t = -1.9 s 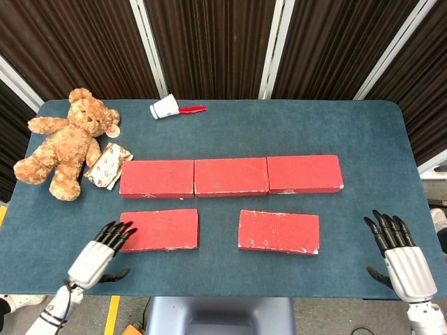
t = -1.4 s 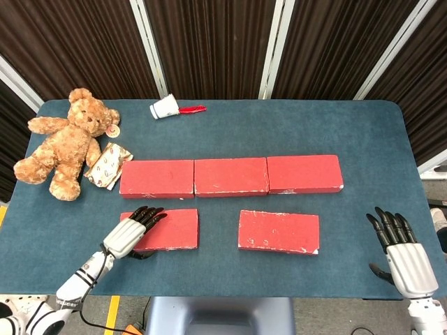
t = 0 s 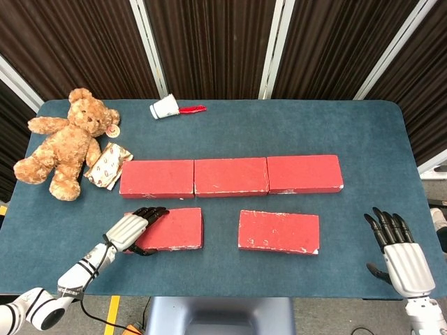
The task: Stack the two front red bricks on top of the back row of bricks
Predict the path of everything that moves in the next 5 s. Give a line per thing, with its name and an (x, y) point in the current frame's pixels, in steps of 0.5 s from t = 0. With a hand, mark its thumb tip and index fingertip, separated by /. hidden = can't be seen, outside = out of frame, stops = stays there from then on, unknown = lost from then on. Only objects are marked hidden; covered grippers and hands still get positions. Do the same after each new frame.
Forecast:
red brick: (163, 230) (178, 210) (191, 183) (200, 176) (201, 172) (196, 171) (194, 172) stops
left robot hand: (157, 251)/(169, 211) (168, 231)/(183, 191) (182, 203)/(196, 166) (192, 194)/(206, 159) (194, 189)/(207, 155) (191, 188)/(204, 153) (190, 189)/(202, 154) (188, 191)/(200, 155) (187, 194)/(200, 156) (171, 201)/(183, 164) (124, 226)/(130, 190)
right robot hand: (367, 264)/(364, 214) (371, 262)/(370, 212) (378, 258)/(378, 207) (381, 257)/(384, 206) (381, 256)/(384, 205) (382, 255)/(384, 205) (380, 255)/(382, 205) (379, 255)/(381, 205) (379, 256)/(381, 205) (366, 259)/(364, 209) (329, 262)/(318, 215)

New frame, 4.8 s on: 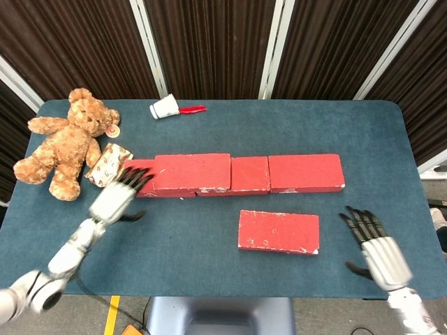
chipped red brick: (279, 232) (279, 232) (279, 232) (279, 232) (279, 226) (278, 204) (278, 170) (275, 162) (270, 169) stops
left robot hand: (145, 211)/(154, 175) (94, 248)/(93, 211) (95, 248)/(95, 211) (96, 249)/(98, 212) (94, 249)/(95, 212) (87, 247)/(87, 209) (83, 244)/(82, 207) stops
right robot hand: (346, 262)/(340, 214) (302, 262)/(285, 216) (286, 256)/(269, 212) (287, 254)/(271, 211) (287, 249)/(270, 206) (288, 226)/(270, 183) (287, 192)/(268, 150) (283, 183)/(264, 142) (280, 189)/(259, 149) stops

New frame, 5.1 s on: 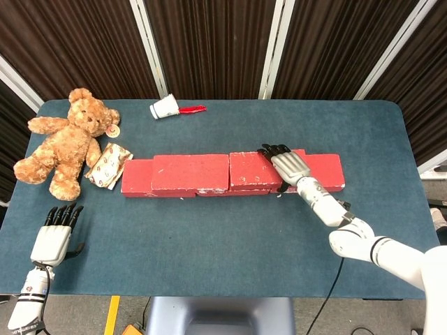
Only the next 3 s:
right robot hand: (277, 191)/(257, 150) (319, 174)/(305, 130) (327, 171)/(321, 152) (315, 169)/(310, 157) (310, 170)/(306, 158) (310, 170)/(304, 158) (357, 201)/(356, 163)

